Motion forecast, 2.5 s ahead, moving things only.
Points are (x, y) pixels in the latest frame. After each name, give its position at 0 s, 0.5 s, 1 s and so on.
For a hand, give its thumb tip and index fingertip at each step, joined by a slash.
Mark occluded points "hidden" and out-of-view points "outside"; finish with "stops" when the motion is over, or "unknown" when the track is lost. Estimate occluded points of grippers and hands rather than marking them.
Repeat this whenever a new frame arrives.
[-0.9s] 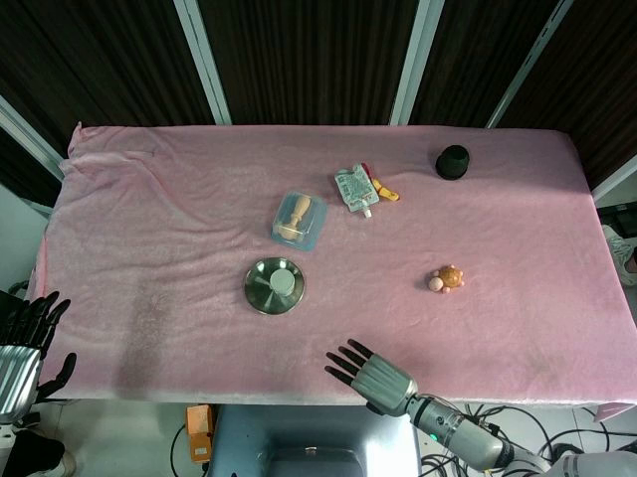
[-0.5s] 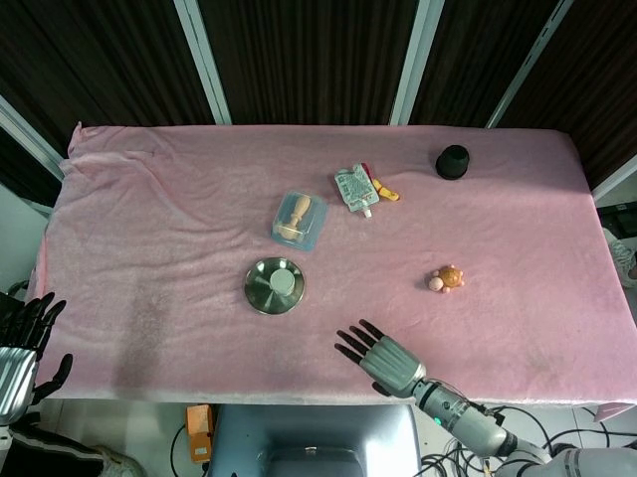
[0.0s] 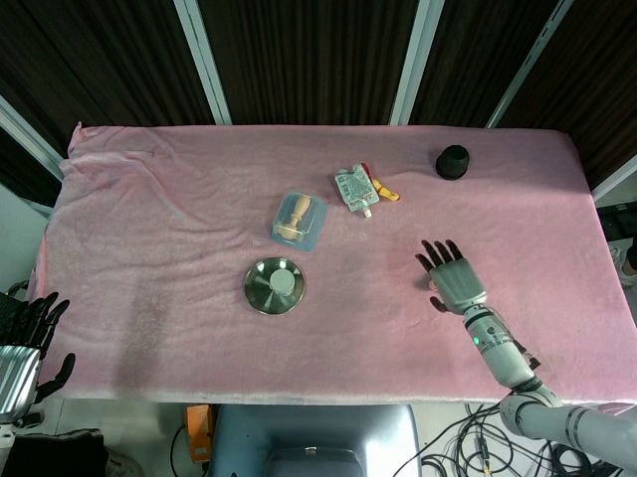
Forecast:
right robot hand: (432, 298)/(417, 255) (445, 293)/(436, 258) (452, 289)/(448, 264) (449, 288)/(448, 265) (451, 296)/(445, 244) (470, 323)/(469, 264)

